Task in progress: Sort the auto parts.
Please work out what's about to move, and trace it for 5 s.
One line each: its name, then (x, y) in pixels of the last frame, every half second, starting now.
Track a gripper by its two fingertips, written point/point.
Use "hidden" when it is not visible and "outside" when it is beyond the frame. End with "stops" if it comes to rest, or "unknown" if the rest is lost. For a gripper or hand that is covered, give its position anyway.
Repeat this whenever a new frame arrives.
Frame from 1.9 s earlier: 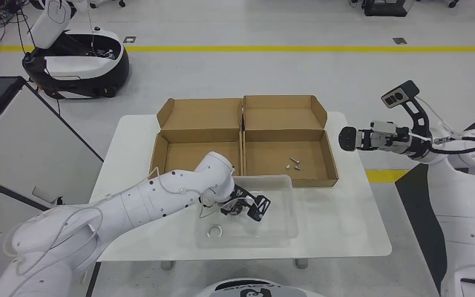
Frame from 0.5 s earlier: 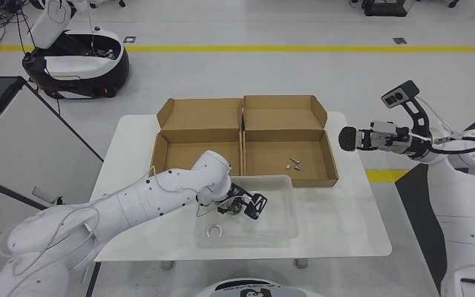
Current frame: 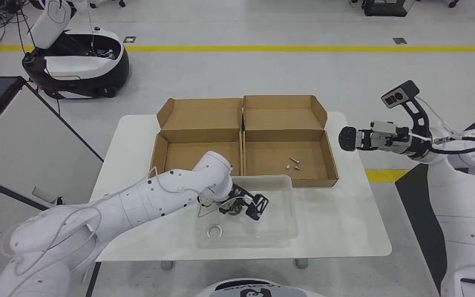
metal flange with bolt holes: (235, 208) (237, 206) (234, 202) (230, 199) (225, 178) (217, 159) (204, 146) (188, 133) (181, 126) (180, 125) (174, 121)
robot's left gripper: (237, 204)/(234, 209) (240, 202)/(237, 207) (238, 196)/(234, 201) (237, 199)/(234, 205) (235, 173)/(233, 180) (219, 152)/(219, 160) (198, 141)/(198, 151) (179, 123)/(181, 136) (171, 116)/(172, 129) stops

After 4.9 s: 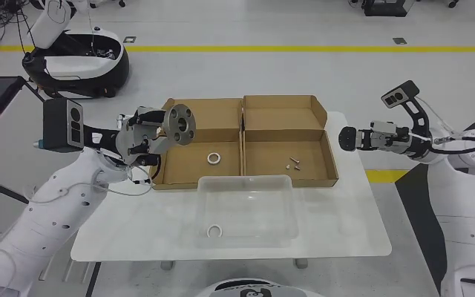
metal flange with bolt holes: (179, 125) (152, 108) (133, 96) (148, 106) (144, 115) (106, 104) (136, 113) (151, 116) (152, 106) (186, 95) (212, 90)
robot's left gripper: (171, 116)/(172, 129) (168, 114)/(169, 127) (112, 81)/(112, 96) (122, 88)/(122, 102) (148, 111)/(148, 126) (78, 87)/(75, 104) (162, 115)/(162, 130) (138, 104)/(138, 120) (140, 101)/(139, 116) (208, 104)/(209, 114) (210, 83)/(213, 91)

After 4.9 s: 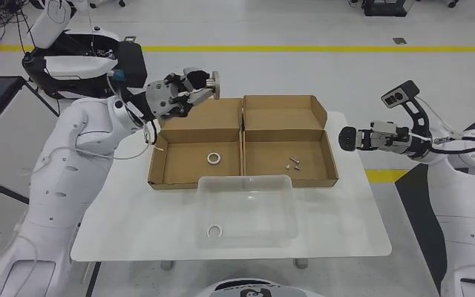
metal flange with bolt holes: (213, 85) (206, 110) (198, 128) (191, 141) (193, 153) (194, 159) (194, 161) (194, 162) (194, 162) hidden hidden
robot's left gripper: (209, 79)/(212, 87) (205, 112)/(207, 118) (200, 116)/(202, 121) (190, 135)/(191, 140) (194, 149)/(195, 154) (196, 154)/(196, 159) (195, 157)/(196, 161) (194, 145)/(195, 165) (190, 113)/(190, 153) (206, 122)/(202, 171) (216, 152)/(202, 204)

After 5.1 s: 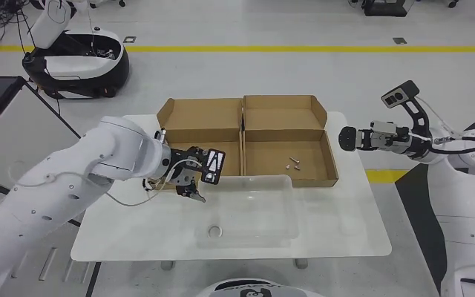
robot's left gripper: (216, 151)/(202, 203) (223, 166)/(205, 216) (234, 172)/(216, 218) (238, 176)/(220, 220) (241, 184)/(221, 228) (234, 182)/(217, 225) (230, 191)/(209, 230) (233, 197)/(211, 235) (231, 203)/(215, 232) (227, 212)/(217, 229) (228, 213)/(222, 224)

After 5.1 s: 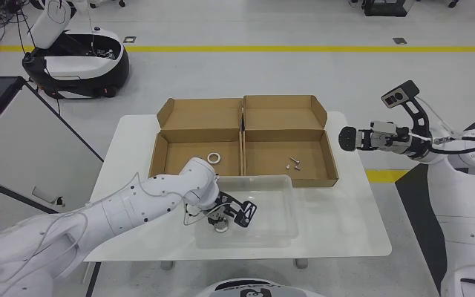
white plastic ring: (220, 226) (220, 225) (222, 221) (229, 204) (228, 186) (217, 157) (206, 127) (186, 124) (174, 124) (170, 119) (135, 113)
robot's left gripper: (229, 212)/(222, 225) (228, 213)/(220, 226) (225, 217)/(225, 217) (234, 193)/(234, 194) (236, 191)/(236, 192) (235, 160)/(235, 161) (211, 110)/(211, 111) (194, 112)/(194, 113) (181, 109)/(181, 111) (169, 97)/(169, 98) (156, 96)/(155, 97)

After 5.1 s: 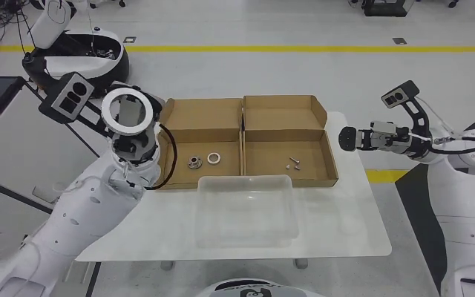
white plastic ring: (127, 111) (135, 119) (147, 123) (152, 124) (142, 122) (121, 119) (141, 121) (193, 100) (188, 88) (197, 87) (201, 105)
robot's left gripper: (136, 91)/(135, 93) (123, 93)/(123, 95) (183, 112)/(182, 113) (137, 100)/(136, 101) (179, 109)/(178, 110) (133, 99)/(132, 101) (138, 104)/(137, 105) (193, 92)/(193, 92) (190, 72)/(190, 73) (196, 83)/(197, 83) (201, 99)/(201, 99)

